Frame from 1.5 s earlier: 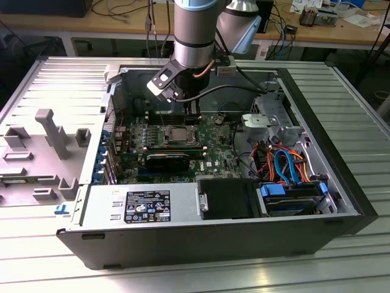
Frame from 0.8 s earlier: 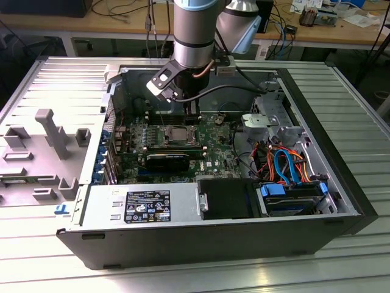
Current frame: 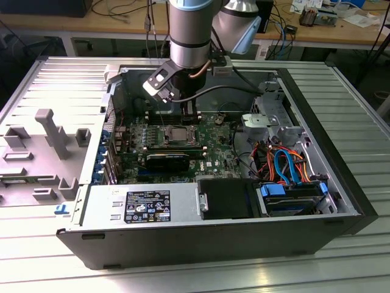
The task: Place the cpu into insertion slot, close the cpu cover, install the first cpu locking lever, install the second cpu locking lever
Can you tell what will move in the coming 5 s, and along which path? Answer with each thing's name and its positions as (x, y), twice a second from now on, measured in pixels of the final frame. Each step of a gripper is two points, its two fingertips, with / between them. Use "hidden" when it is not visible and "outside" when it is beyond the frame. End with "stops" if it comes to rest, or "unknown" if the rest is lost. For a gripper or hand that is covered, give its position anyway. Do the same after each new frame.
metal CPU locking lever: (186, 133) (184, 133) (183, 134) (181, 134) (180, 135) (179, 135) (178, 136) stops
gripper: (186, 124)/(186, 124) (185, 124)/(185, 124) (182, 125)/(182, 125) (179, 128)/(179, 128) (176, 130)/(176, 130) (172, 131)/(172, 130) (171, 132)/(171, 132) (171, 134)/(171, 134) (170, 135)/(170, 135) (170, 134)/(170, 133) (176, 134)/(176, 133)

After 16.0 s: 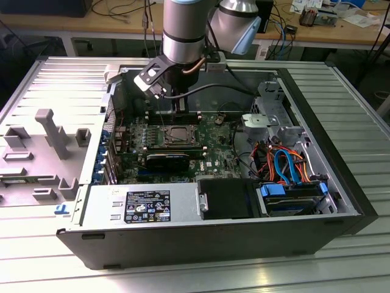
gripper: (177, 120)/(177, 120) (177, 119)/(177, 119) (177, 119)/(177, 119) (177, 119)/(177, 119) (177, 118)/(177, 118) (177, 115)/(177, 115) stops

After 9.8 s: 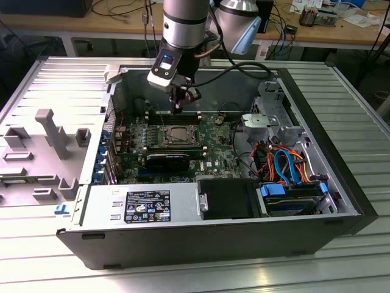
gripper: (176, 113)/(176, 113) (176, 113)/(176, 113) (176, 114)/(176, 113) (177, 114)/(176, 114) (177, 115)/(177, 115) (177, 115)/(176, 115) (176, 116)/(175, 115) (168, 116)/(168, 116) stops

